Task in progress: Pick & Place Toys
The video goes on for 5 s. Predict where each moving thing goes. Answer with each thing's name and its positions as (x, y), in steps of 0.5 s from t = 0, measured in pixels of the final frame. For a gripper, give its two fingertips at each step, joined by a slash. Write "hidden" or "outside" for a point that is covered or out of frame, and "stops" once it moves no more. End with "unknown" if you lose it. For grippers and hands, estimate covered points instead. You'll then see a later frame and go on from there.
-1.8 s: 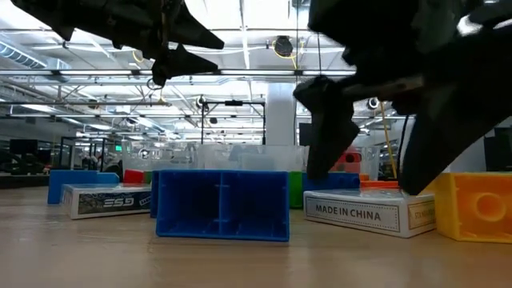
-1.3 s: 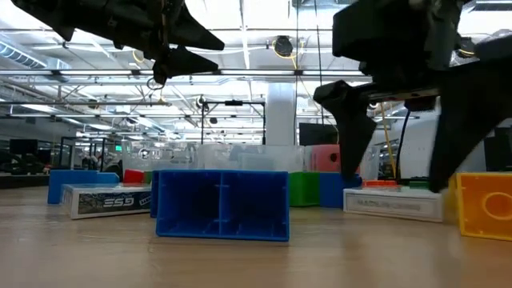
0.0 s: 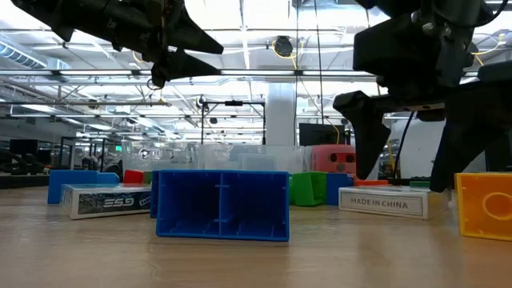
white and yellow playing card box: (392, 202) (392, 200) (389, 201) (380, 196) (358, 189) (348, 186) (348, 178) (340, 132) (303, 86) (296, 83) (293, 68)
light green block: (306, 189) (306, 189) (306, 189) (305, 189) (296, 188) (291, 188) (286, 188) stops
small blue block: (334, 189) (334, 189) (334, 189) (330, 189) (318, 188) (311, 187) stops
orange block: (366, 189) (366, 189) (364, 189) (356, 189) (349, 189) (345, 189) stops
robot's left gripper: (217, 71)/(223, 50) (217, 71)/(223, 50) (217, 71)/(223, 51) (217, 71)/(223, 51) (217, 72)/(223, 51) (216, 74)/(222, 54) (216, 75)/(222, 54) (216, 79)/(223, 58) (253, 72)/(253, 51) (265, 84)/(275, 74) (272, 70)/(280, 56)
robot's right gripper: (432, 198)/(367, 185) (447, 213)/(378, 201) (453, 226)/(390, 209) (423, 170)/(372, 164) (409, 207)/(357, 188) (395, 211)/(358, 196) (374, 182)/(360, 177) (344, 114)/(342, 114) (299, 66)/(299, 67) (297, 69)/(296, 71) (294, 51)/(294, 53)

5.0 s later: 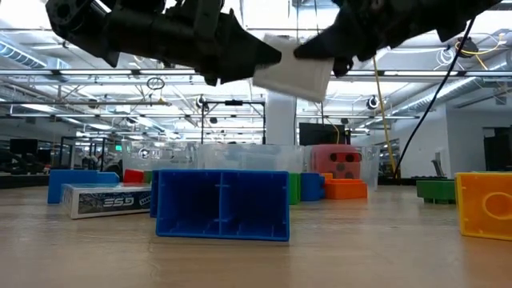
white and yellow playing card box: (294, 68) (290, 63) (272, 104) (254, 134) (244, 147) (245, 153) (246, 166) stops
large blue block: (222, 205) (222, 205) (222, 205) (222, 205) (222, 205) (222, 205) (222, 205) (222, 205) (228, 206) (240, 209) (251, 211)
robot's left gripper: (272, 70)/(279, 57) (279, 58)/(280, 53) (259, 103)/(261, 102) (249, 139)/(251, 139) (238, 146)/(241, 147) (237, 142)/(244, 145) (224, 140)/(233, 144) (237, 107)/(247, 106) (193, 87)/(153, 39) (91, 176)/(31, 162) (67, 195)/(40, 147)
robot's right gripper: (295, 54)/(294, 56) (293, 46)/(292, 50) (314, 38)/(313, 48) (315, 56)/(314, 61) (314, 61)/(314, 65) (314, 61)/(314, 65) (314, 61)/(314, 66) (314, 61)/(314, 66) (314, 61)/(314, 65) (314, 57)/(313, 63) (314, 47)/(312, 54)

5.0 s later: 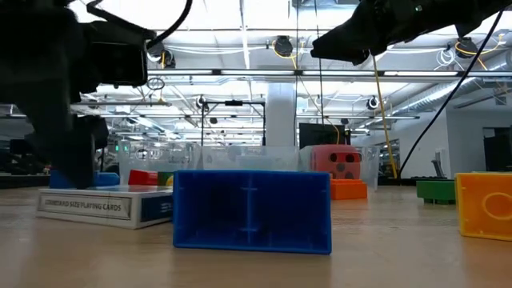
white and blue playing card box: (112, 206) (110, 206) (110, 206) (110, 206) (114, 205) (125, 202) (140, 201) (155, 199) (169, 197) (181, 197) (180, 197)
robot's left gripper: (73, 190)/(43, 137) (162, 108)/(129, 87) (200, 81)/(186, 42) (159, 151)/(125, 134) (140, 194)/(88, 199) (133, 169)/(92, 161) (151, 183)/(100, 187) (161, 190)/(118, 207) (164, 207)/(129, 240) (157, 219)/(152, 224) (156, 215)/(156, 215)

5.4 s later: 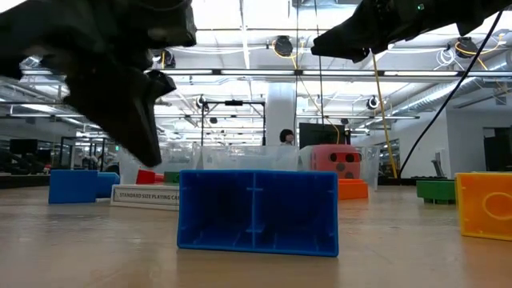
white and blue playing card box: (164, 197) (164, 197) (164, 197) (174, 196) (187, 196) (194, 195) stops
robot's left gripper: (159, 161)/(159, 161) (198, 134)/(187, 106) (185, 163)/(157, 164) (195, 184)/(171, 192) (229, 169)/(231, 156) (218, 180)/(227, 164) (210, 182)/(228, 164) (212, 163)/(234, 151) (229, 160)/(232, 153) (203, 175)/(191, 176) (198, 196)/(183, 200)

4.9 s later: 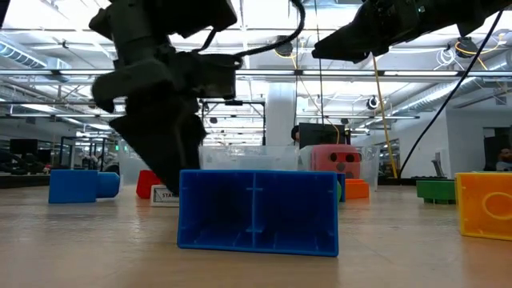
white and blue playing card box: (194, 195) (197, 179) (208, 125) (224, 107) (239, 89) (240, 88) (253, 110) (254, 143) (272, 163) stops
robot's left gripper: (198, 191)/(184, 192) (194, 207)/(182, 216) (209, 121)/(210, 114) (228, 84)/(234, 90) (230, 90)/(236, 99) (232, 88)/(241, 97) (220, 84)/(231, 78) (220, 88)/(231, 81) (220, 88)/(231, 80) (219, 94)/(231, 81) (223, 92)/(231, 76)
robot's right gripper: (316, 49)/(313, 55) (316, 49)/(313, 55) (315, 47)/(313, 55) (283, 68)/(286, 88) (245, 69)/(249, 90) (250, 83)/(250, 85) (262, 105)/(262, 105) (258, 137)/(259, 138) (245, 126)/(249, 131) (270, 82)/(270, 93) (387, 94)/(371, 109)

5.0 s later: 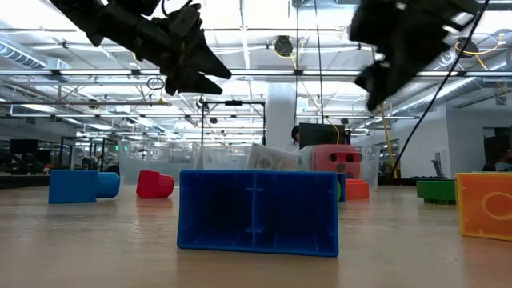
dark green block: (437, 191) (446, 189) (447, 189) (416, 164) (365, 121) (334, 94) (323, 85) (317, 74) (316, 74) (294, 56) (226, 81)
robot's left gripper: (223, 92)/(231, 76) (223, 91)/(231, 75) (222, 92)/(231, 76) (222, 92)/(231, 76) (251, 81)/(257, 68) (304, 64)/(307, 76) (311, 64)/(311, 81) (316, 55)/(314, 75) (315, 63)/(314, 74) (301, 47)/(304, 55) (226, 75)/(231, 78)
robot's right gripper: (387, 94)/(371, 109) (447, 176)/(419, 177) (452, 189)/(422, 188) (444, 194)/(434, 194) (344, 116)/(342, 118) (319, 81)/(317, 86) (315, 86)/(313, 90) (306, 72)/(304, 76) (309, 73)/(307, 78) (313, 54)/(304, 77) (337, 33)/(322, 62)

